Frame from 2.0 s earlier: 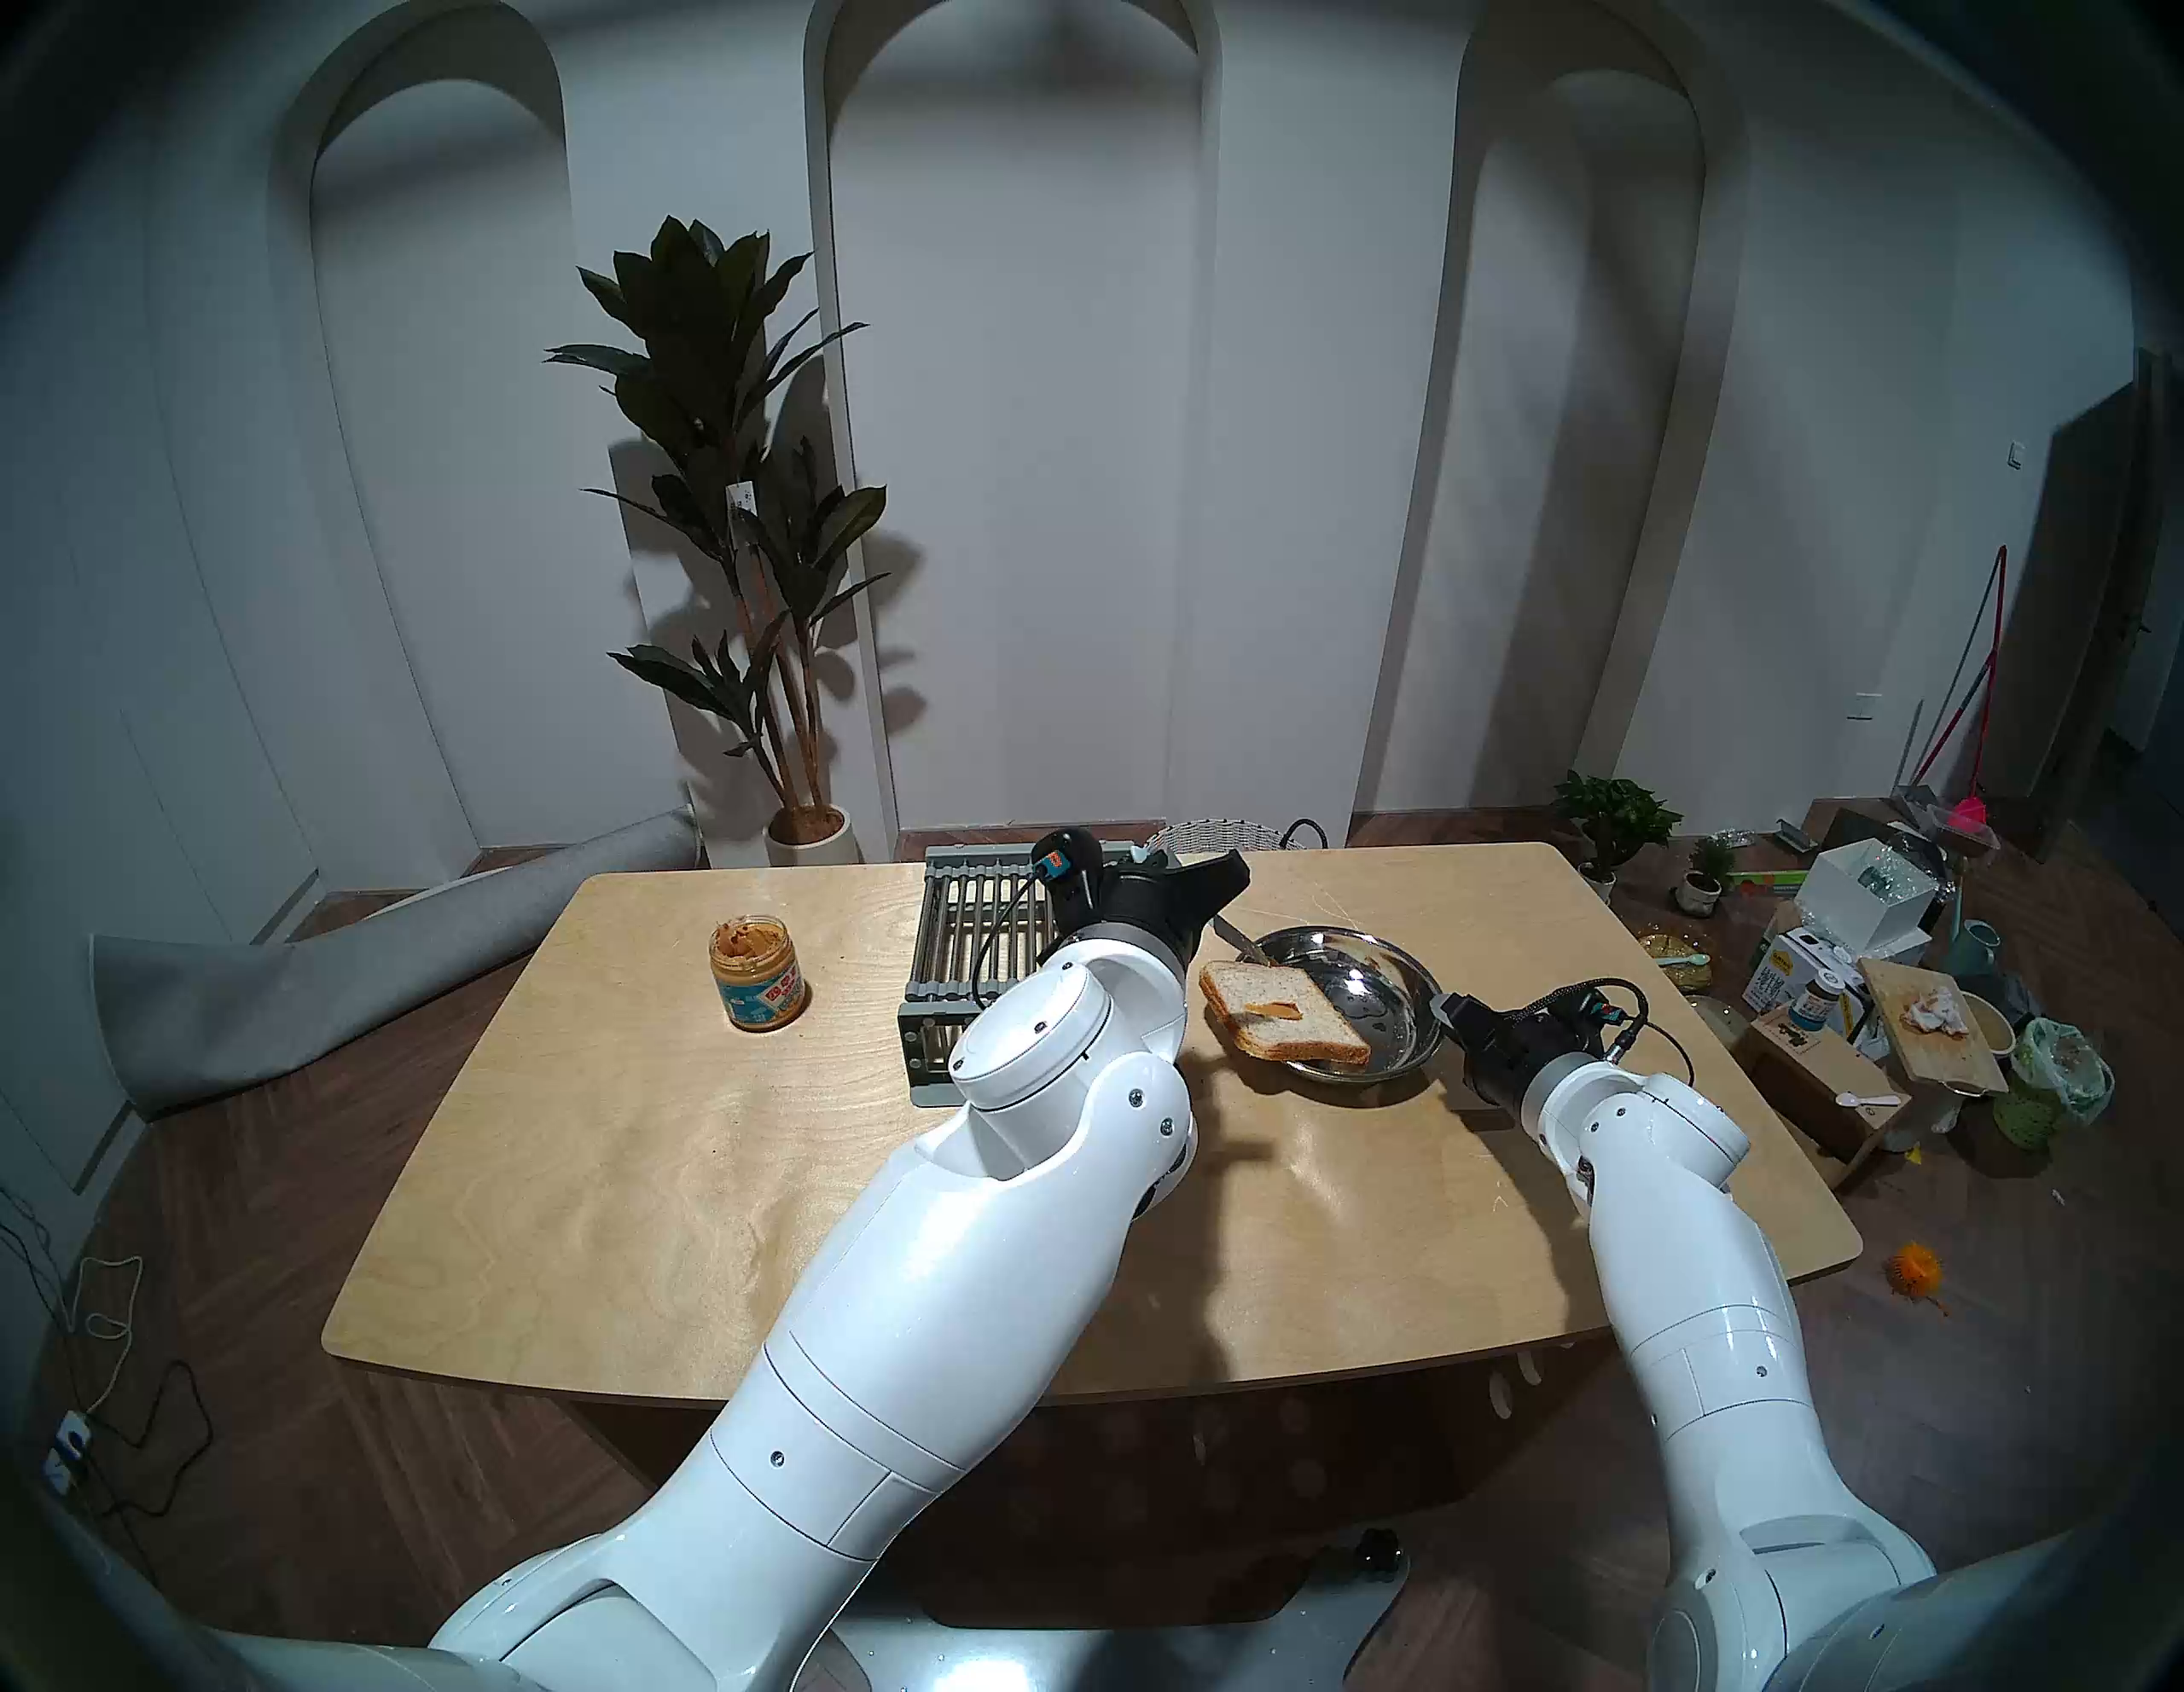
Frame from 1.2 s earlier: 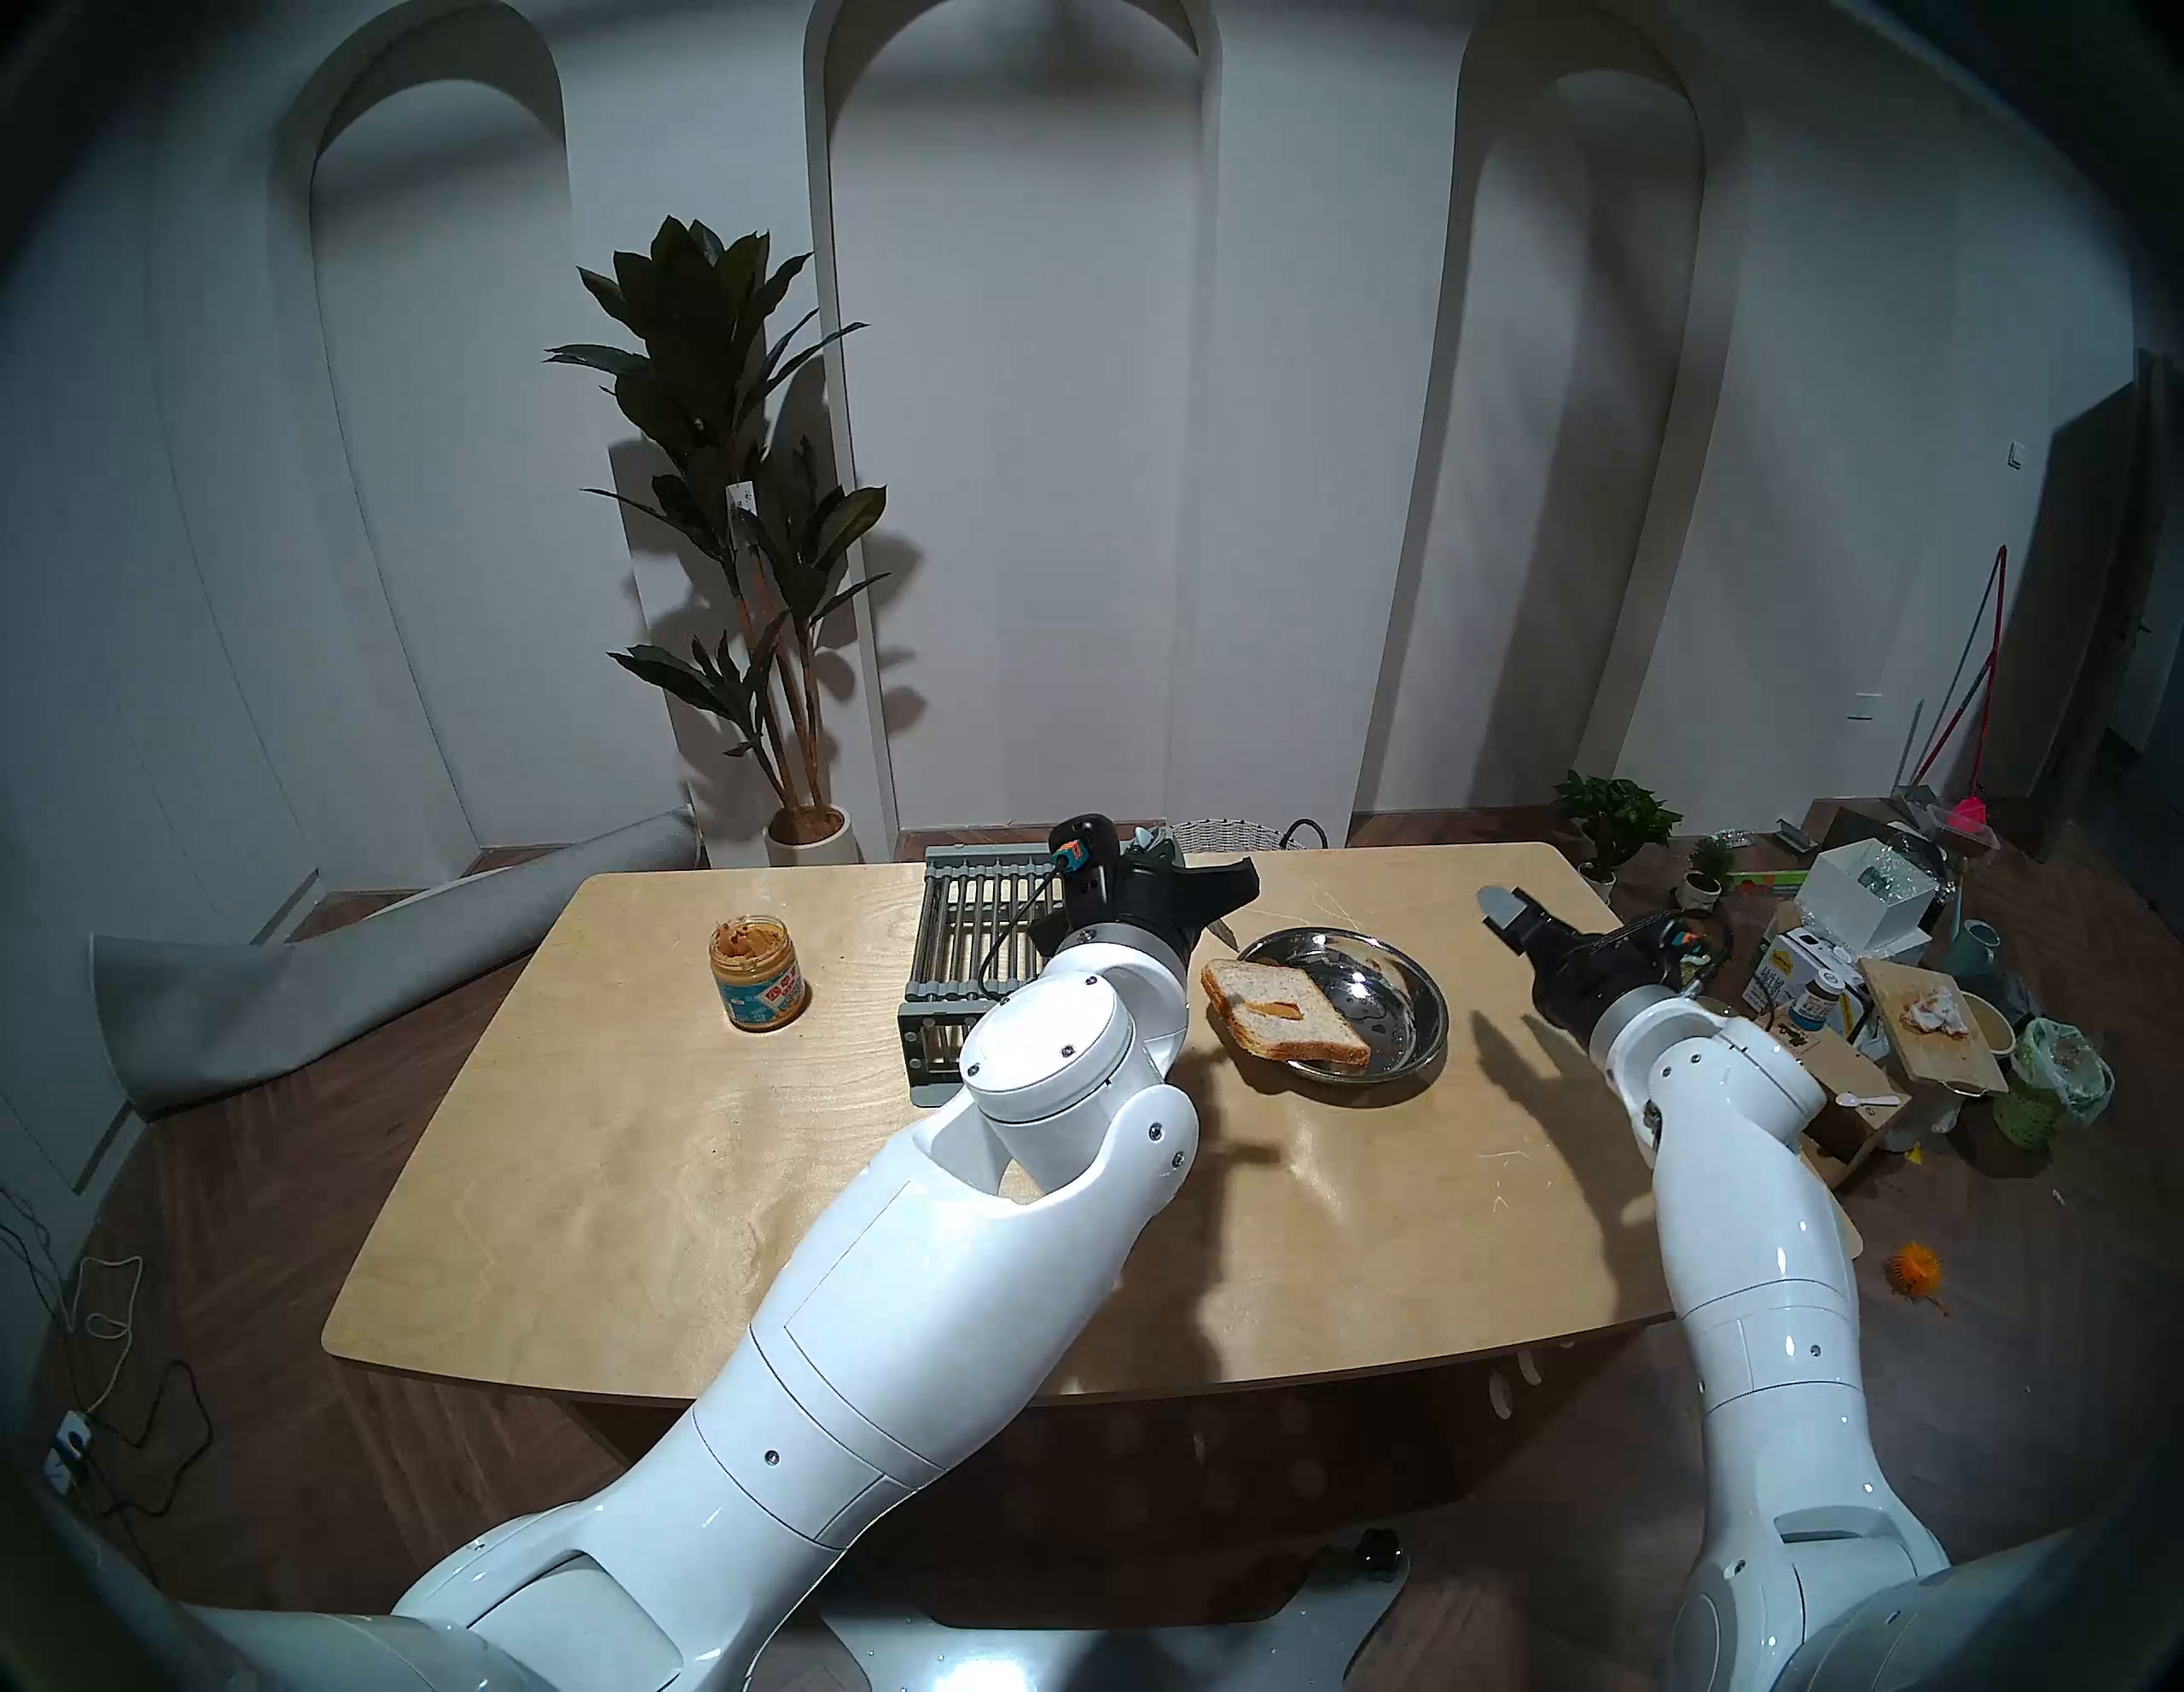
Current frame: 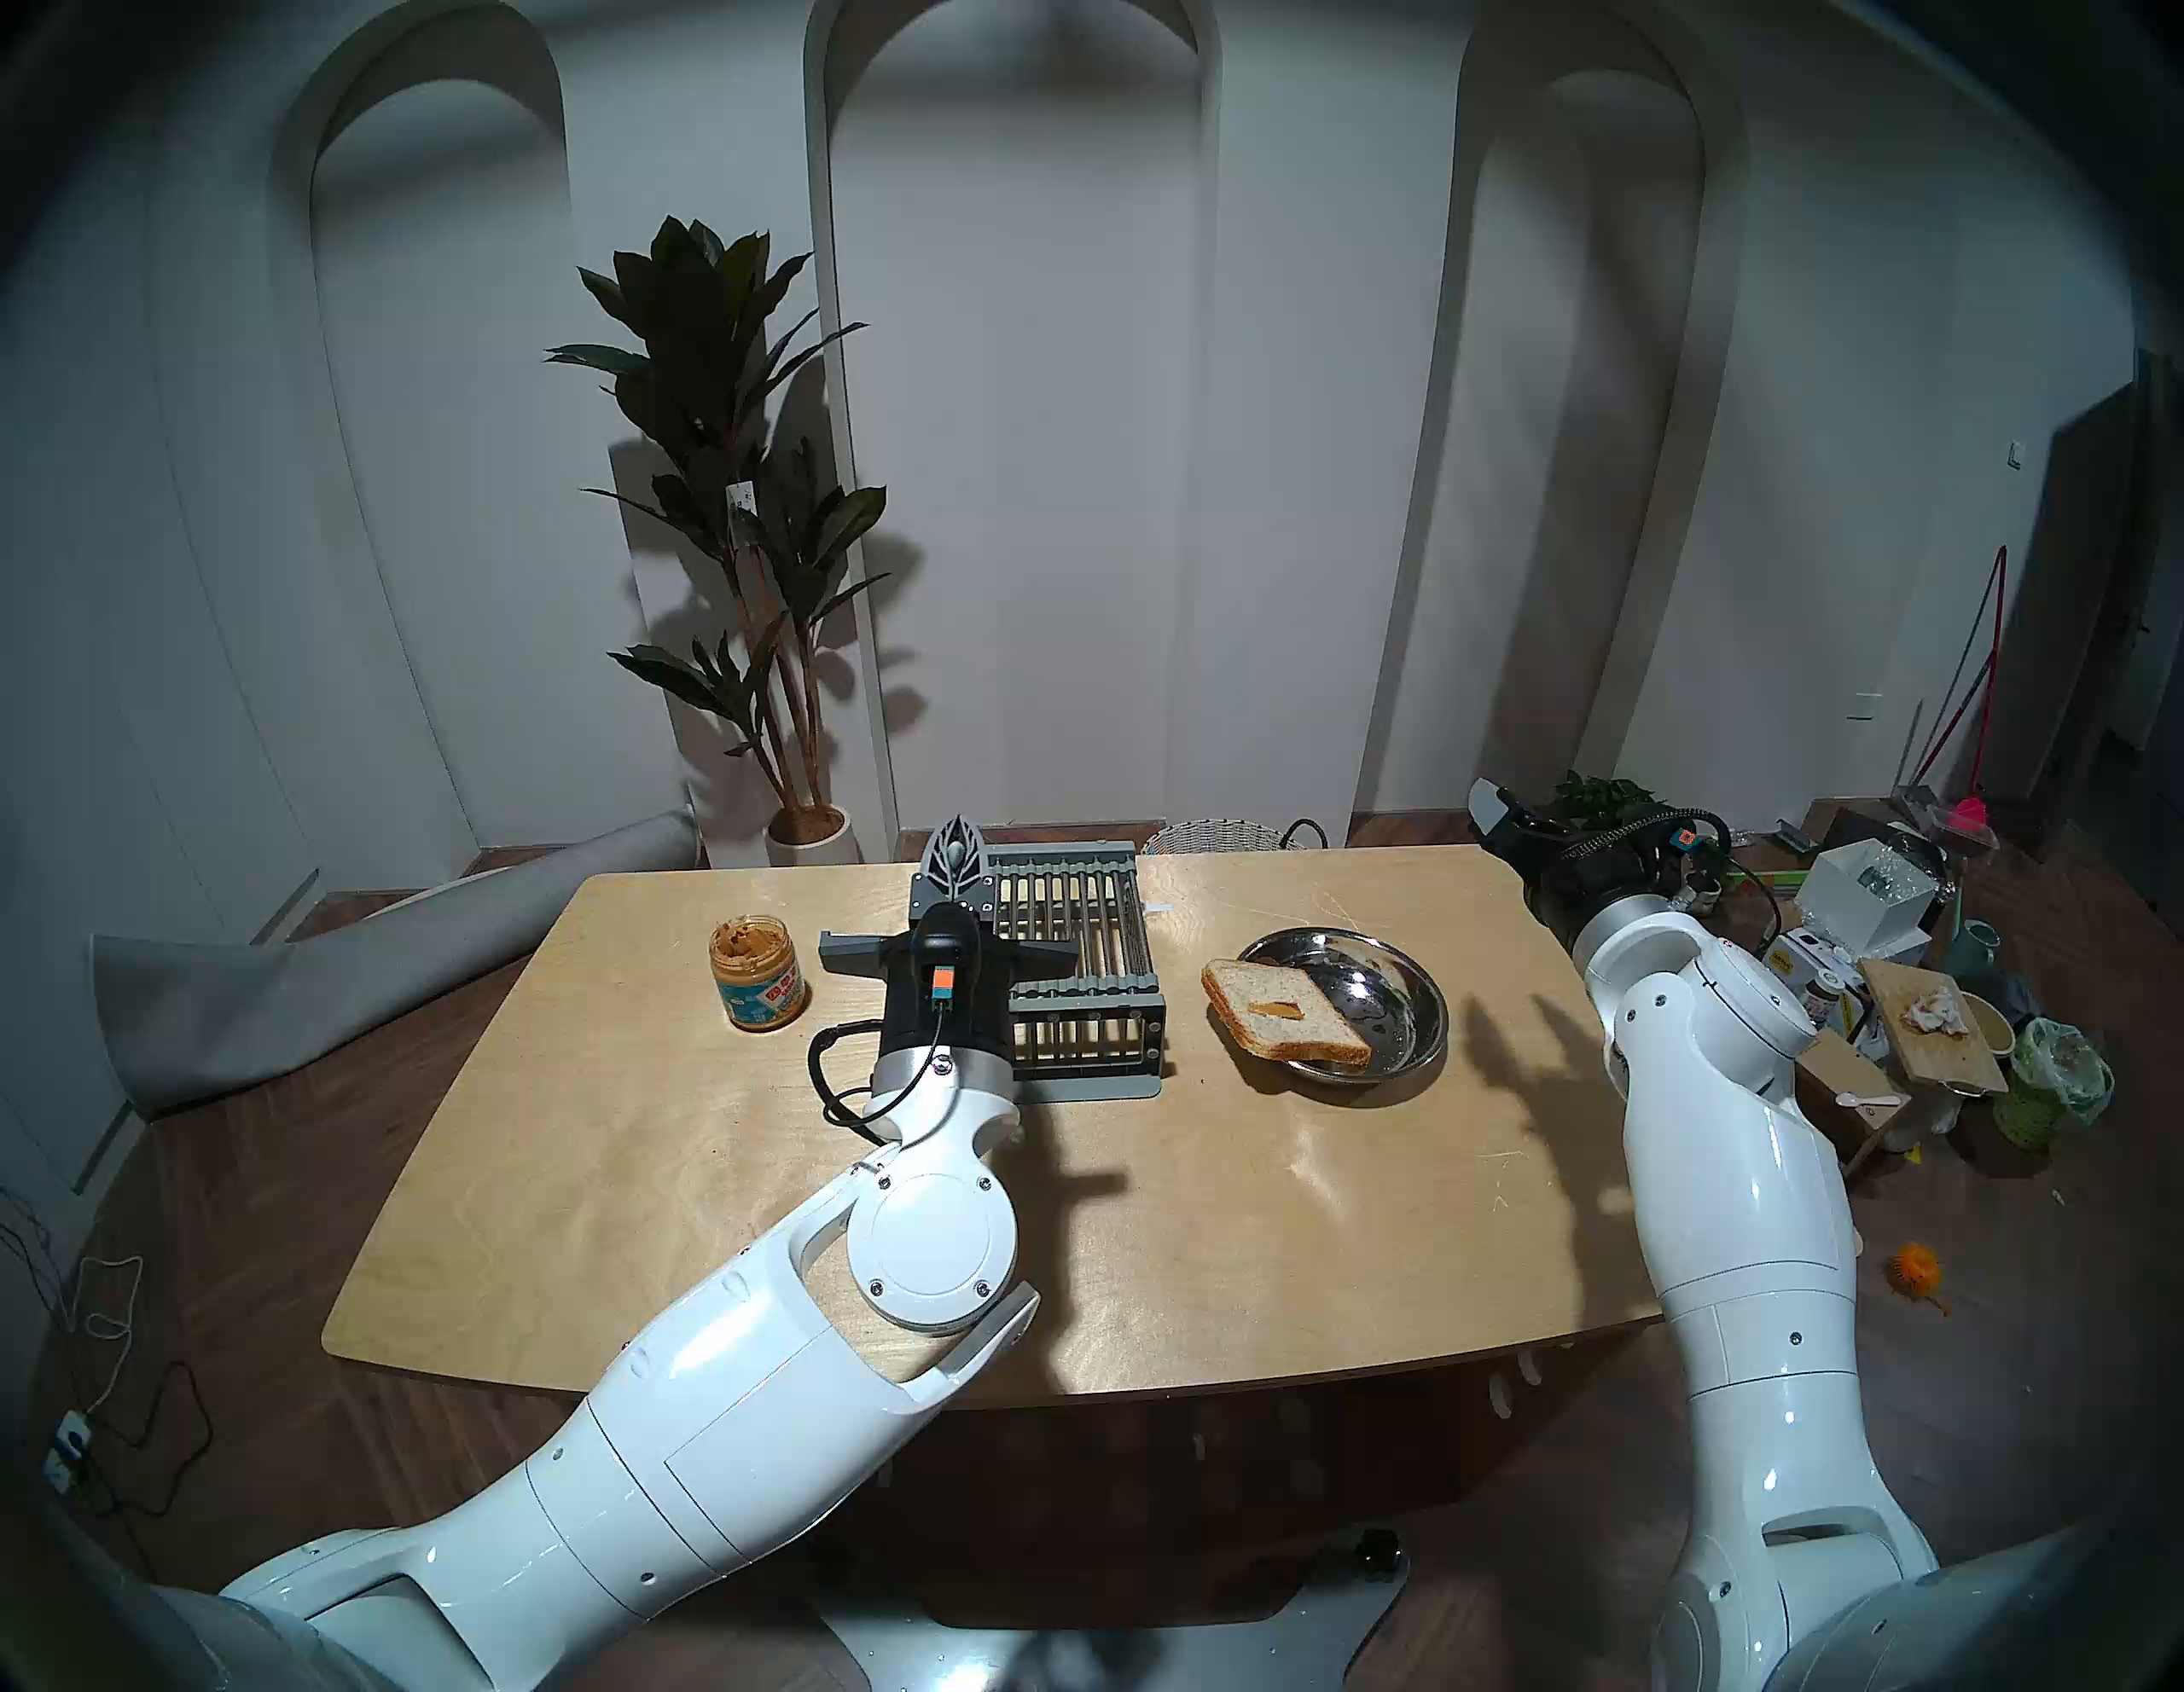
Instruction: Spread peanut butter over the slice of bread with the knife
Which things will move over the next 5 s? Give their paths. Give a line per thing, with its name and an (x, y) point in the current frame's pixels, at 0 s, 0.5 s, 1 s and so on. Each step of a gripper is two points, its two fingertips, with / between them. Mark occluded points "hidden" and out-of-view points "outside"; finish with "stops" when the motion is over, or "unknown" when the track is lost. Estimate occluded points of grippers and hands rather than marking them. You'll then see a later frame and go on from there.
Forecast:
robot's left gripper: (950, 819)/(954, 819) (939, 829)/(943, 829) (962, 873)/(966, 873) (972, 881)/(975, 882) (975, 898)/(979, 898) (989, 913)/(991, 913) (983, 935)/(986, 935) (974, 929)/(998, 930) (946, 924)/(1044, 929) (962, 942)/(1056, 957) (958, 944)/(1051, 965)
robot's right gripper: (1530, 817)/(1465, 779) (1529, 808)/(1461, 772) (1527, 830)/(1458, 797) (1549, 838)/(1481, 807) (1567, 841)/(1500, 810) (1581, 843)/(1516, 810) (1596, 844)/(1529, 810) (1600, 835)/(1533, 800) (1599, 824)/(1532, 789) (1615, 812)/(1547, 774) (1624, 804)/(1559, 764)

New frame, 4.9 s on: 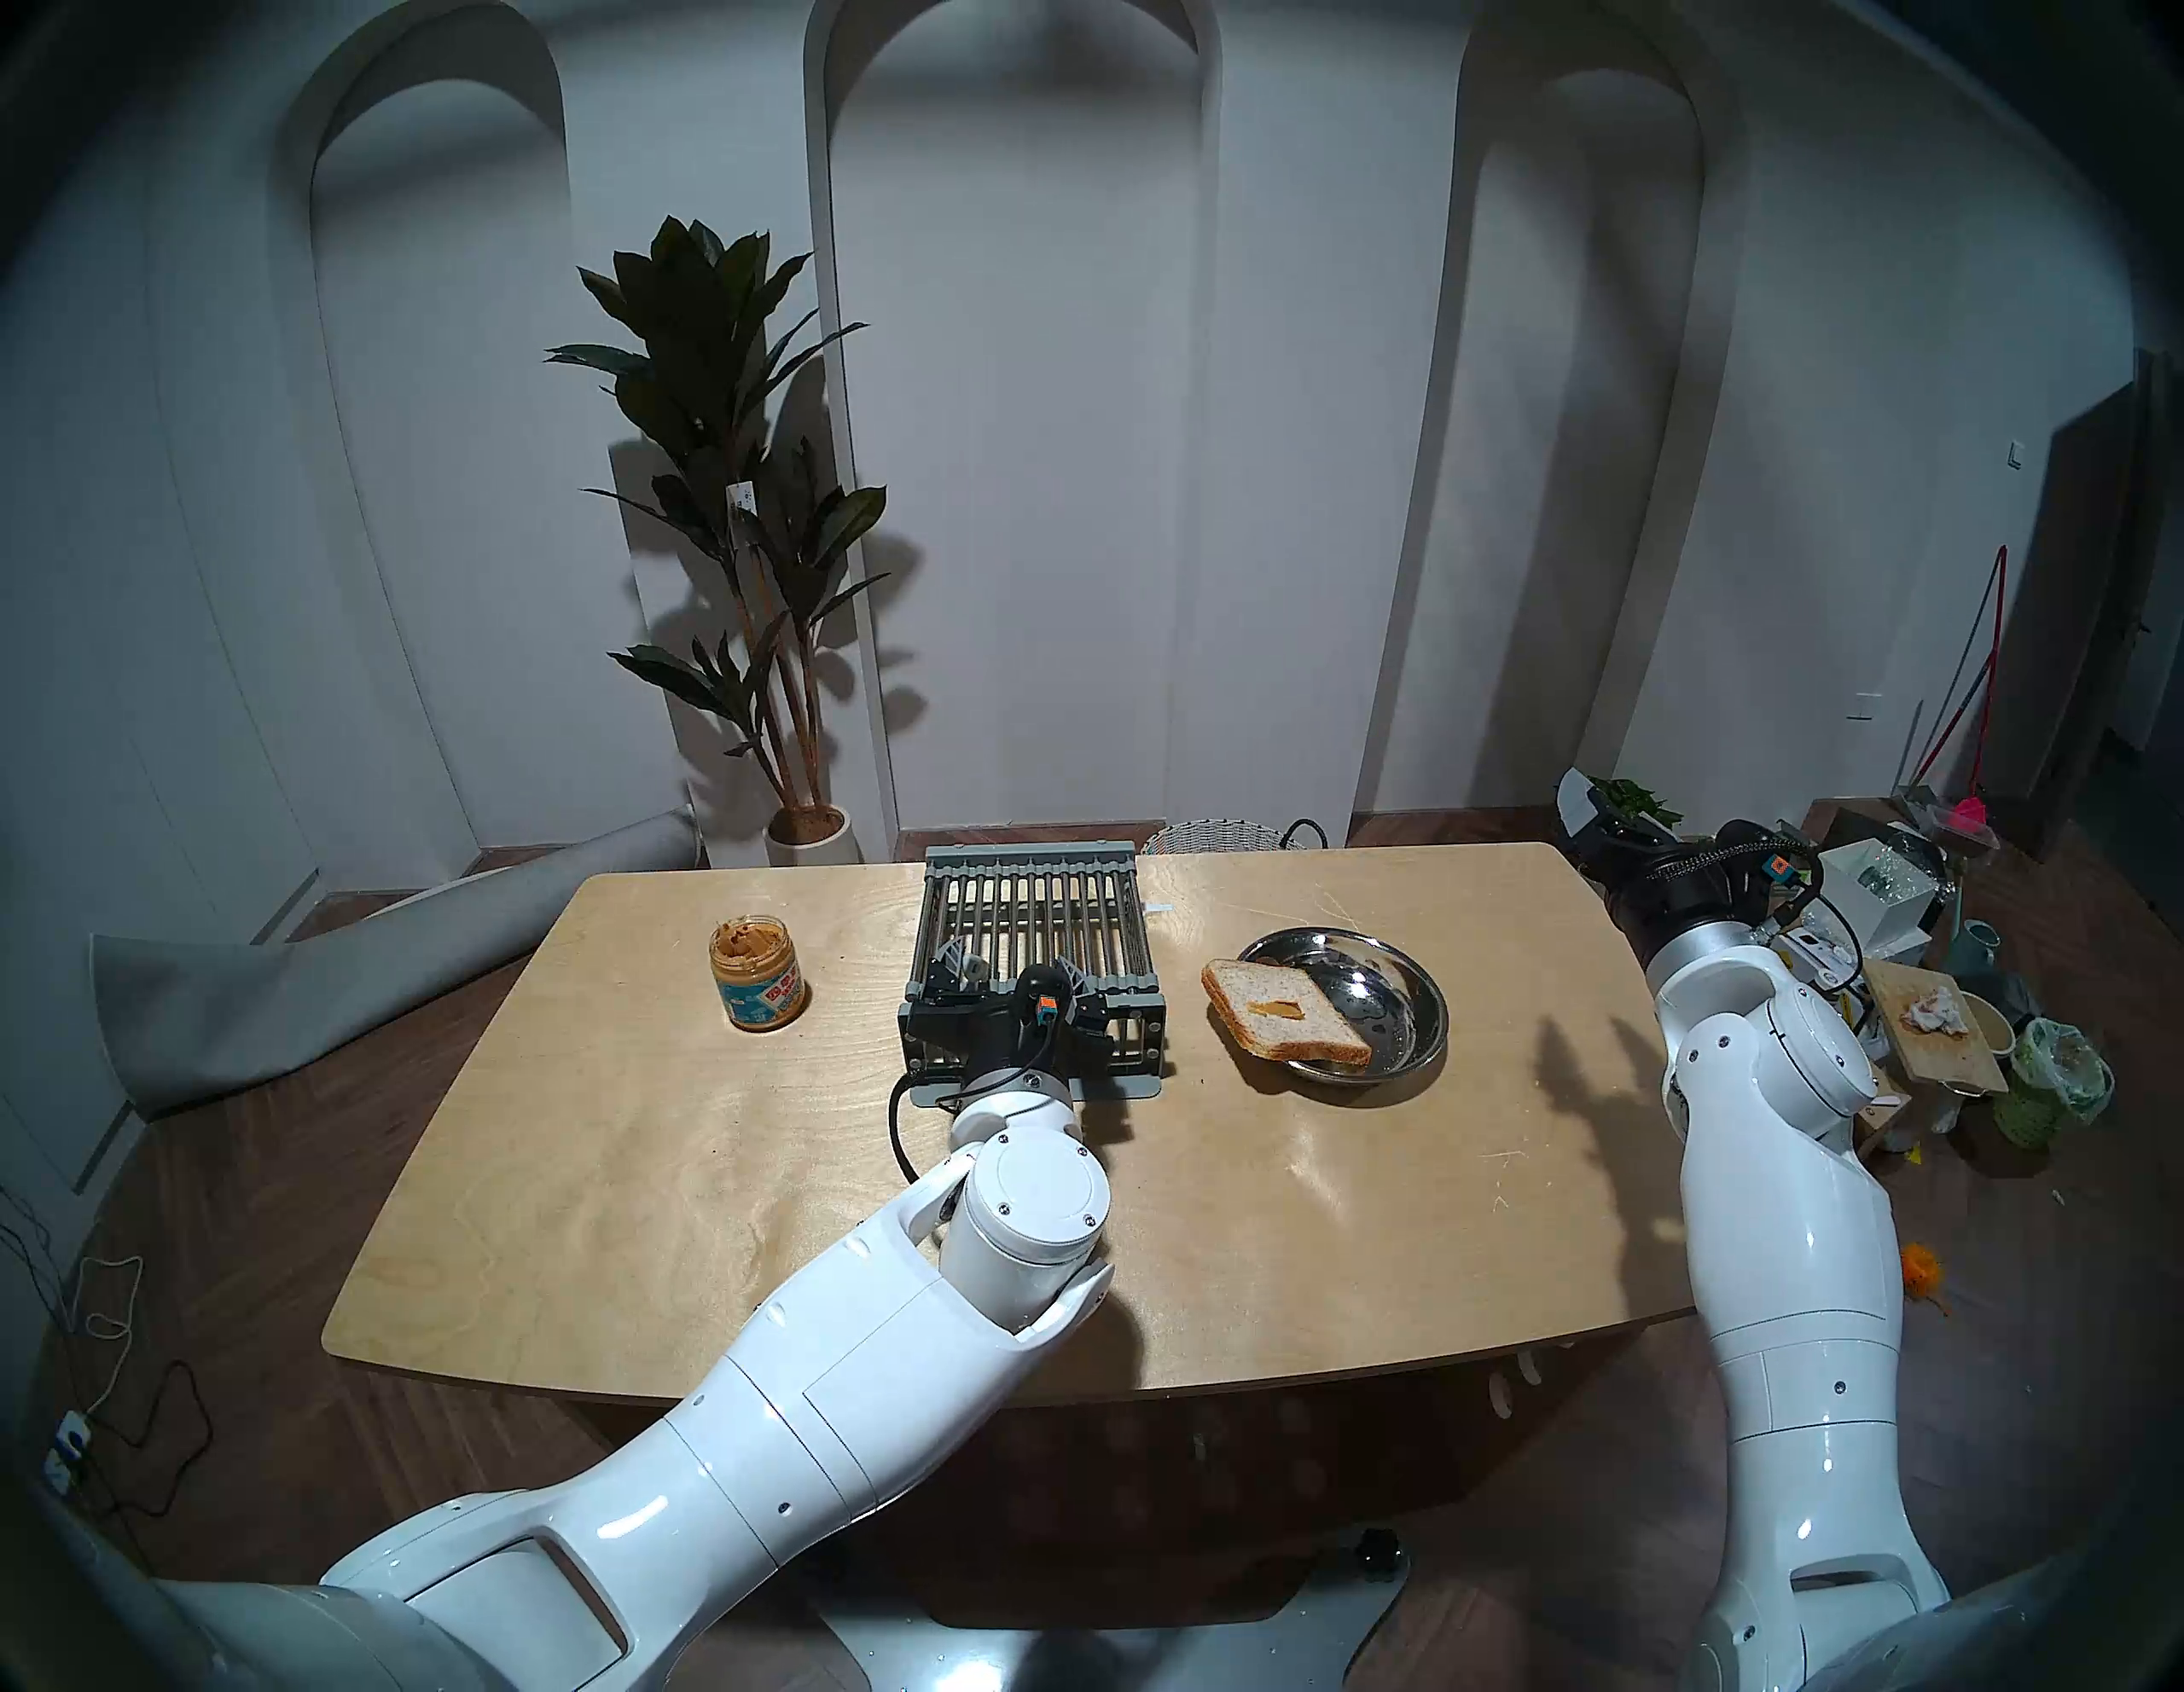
robot's left gripper: (958, 943)/(1051, 963) (962, 948)/(1053, 973) (968, 948)/(1055, 977) (973, 946)/(1059, 979) (972, 943)/(1055, 978) (959, 945)/(1043, 977) (957, 969)/(1045, 992) (953, 1021)/(1045, 1042) (921, 1094)/(1015, 1121) (883, 1046)/(981, 1074) (832, 1072)/(934, 1094)
robot's right gripper: (1622, 807)/(1556, 767) (1630, 799)/(1567, 757) (1631, 796)/(1570, 753) (1634, 794)/(1575, 749) (1632, 795)/(1575, 750) (1618, 796)/(1561, 752) (1606, 792)/(1550, 748) (1599, 786)/(1542, 743) (1600, 782)/(1543, 739) (1590, 788)/(1533, 745) (1565, 784)/(1507, 743)

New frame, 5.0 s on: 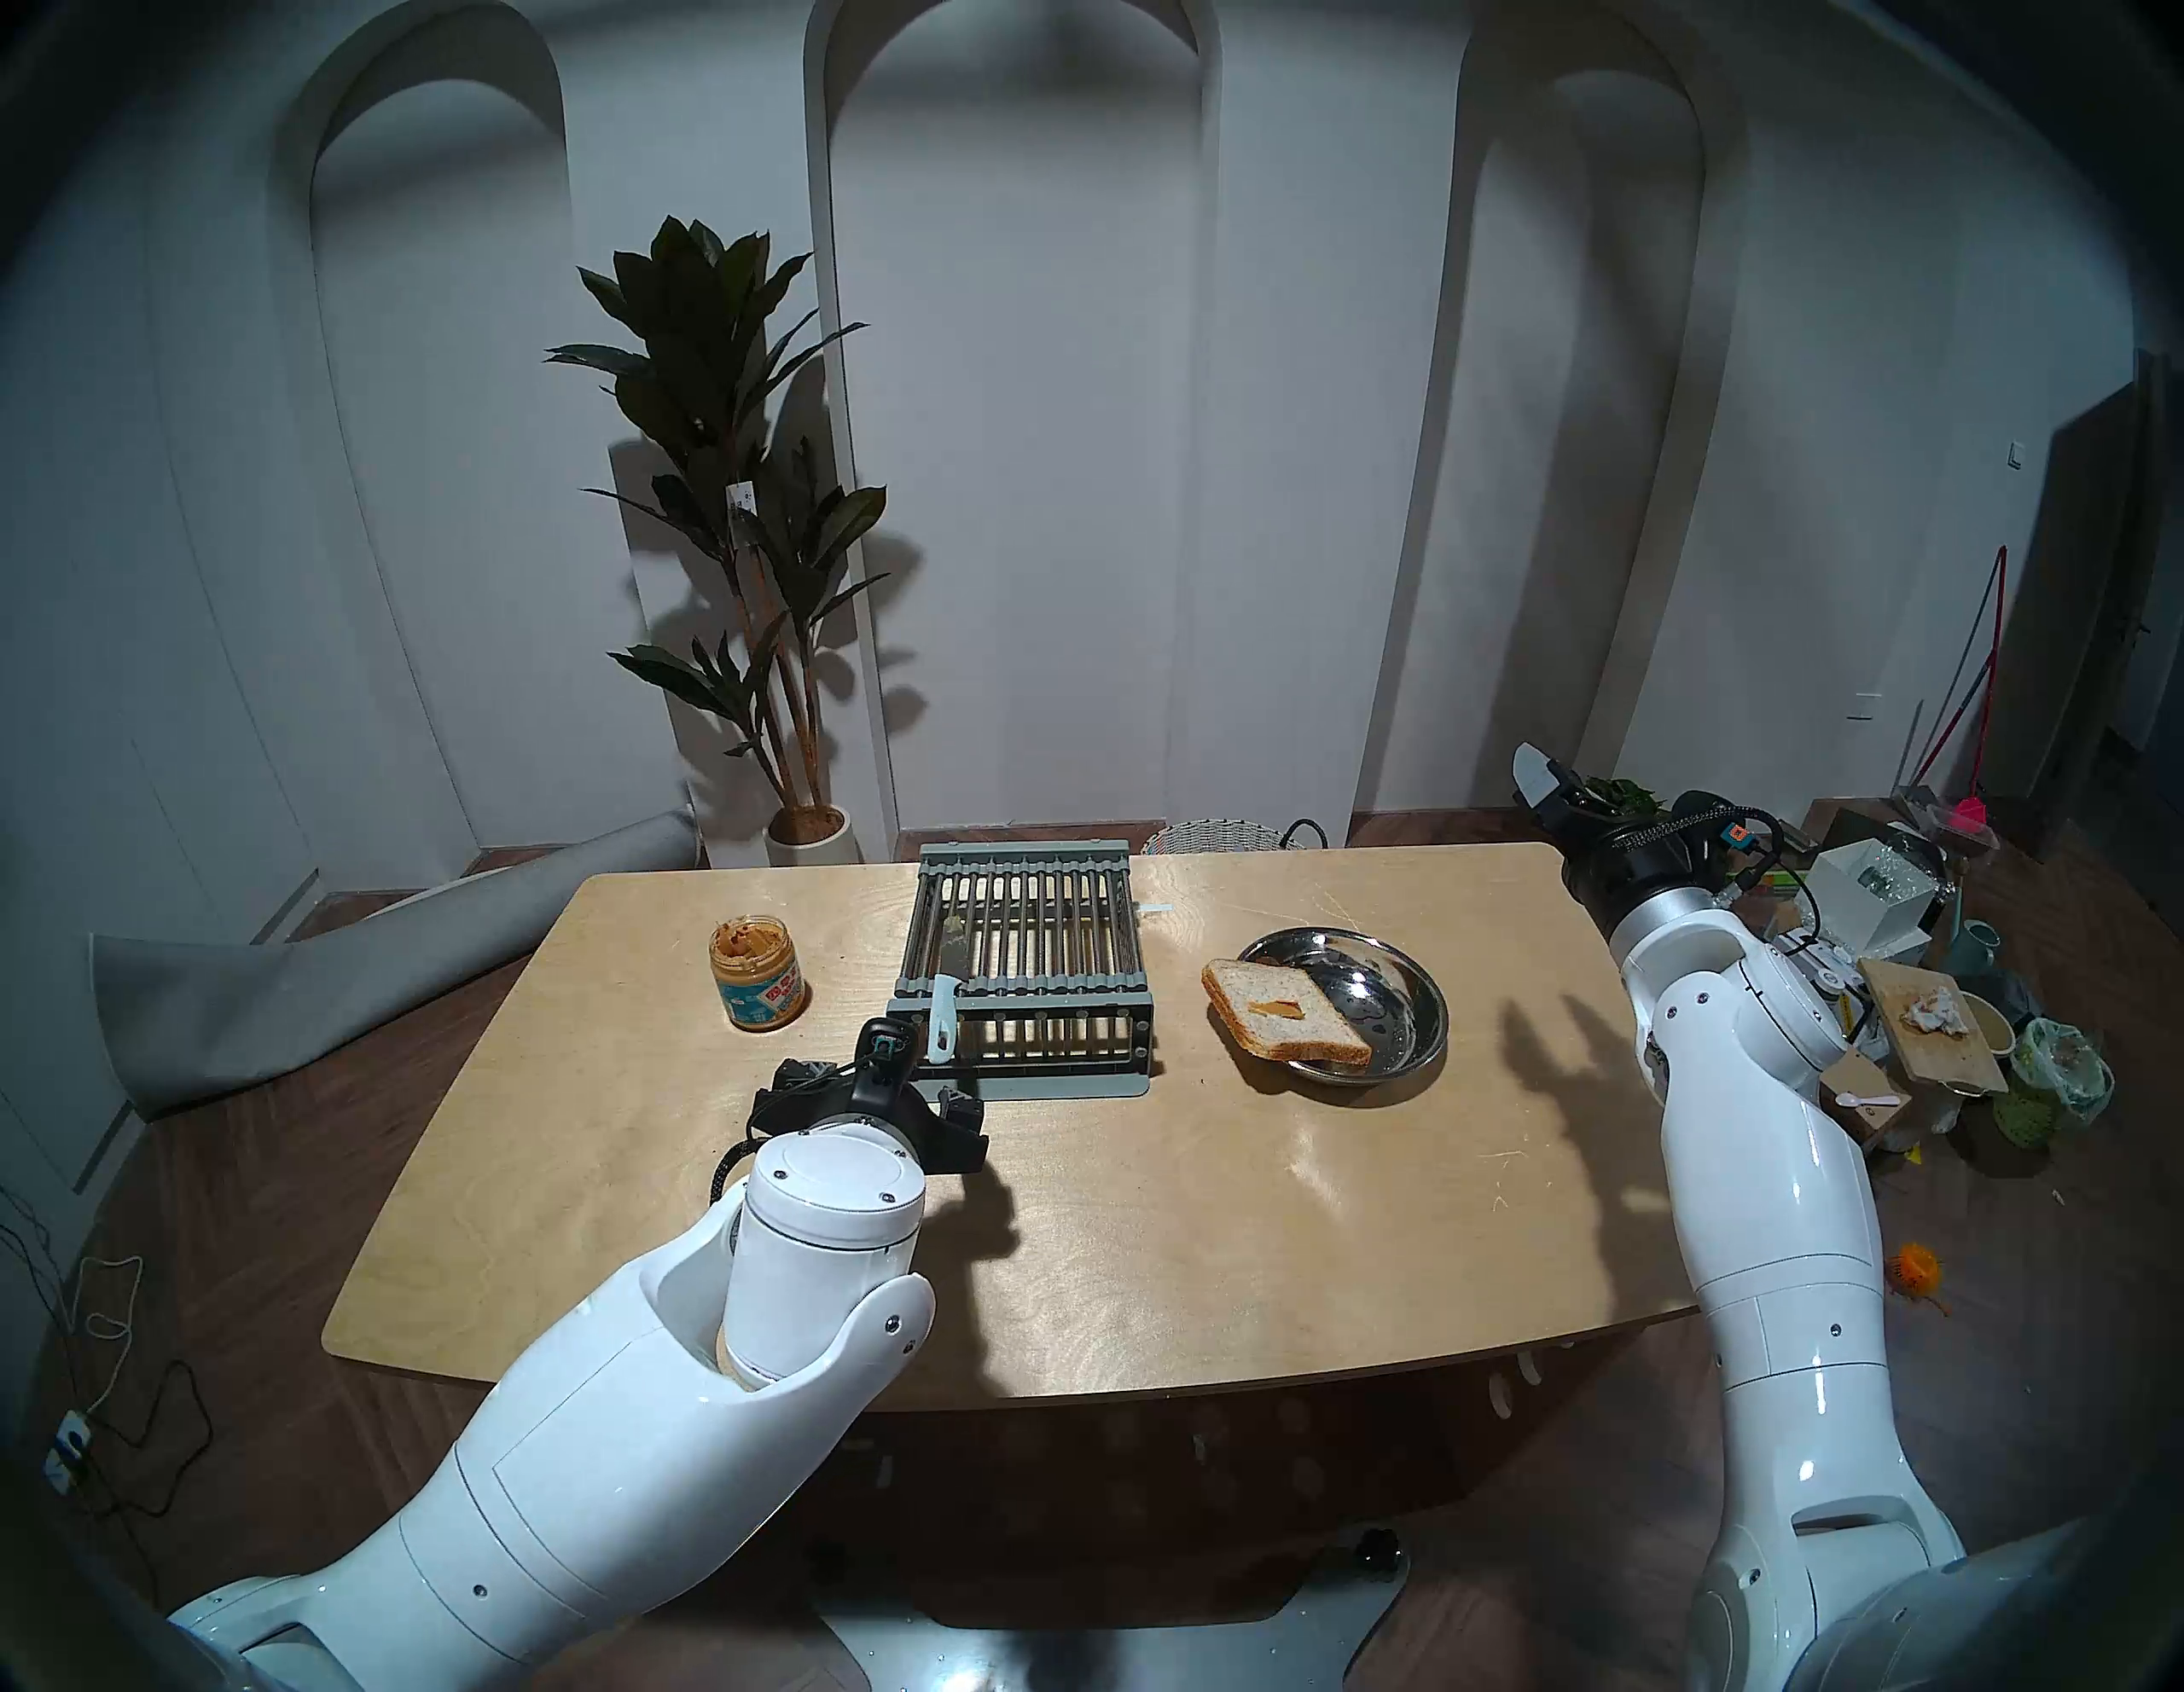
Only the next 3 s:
robot's left gripper: (832, 1072)/(934, 1094) (770, 1027)/(884, 1044) (680, 917)/(800, 942) (688, 906)/(796, 943) (639, 845)/(749, 863) (629, 844)/(726, 839) (651, 861)/(744, 869)
robot's right gripper: (1565, 784)/(1507, 743) (1560, 788)/(1499, 748) (1486, 839)/(1423, 805) (1439, 855)/(1365, 832) (1395, 840)/(1312, 828) (1383, 863)/(1300, 855) (1378, 833)/(1295, 832)

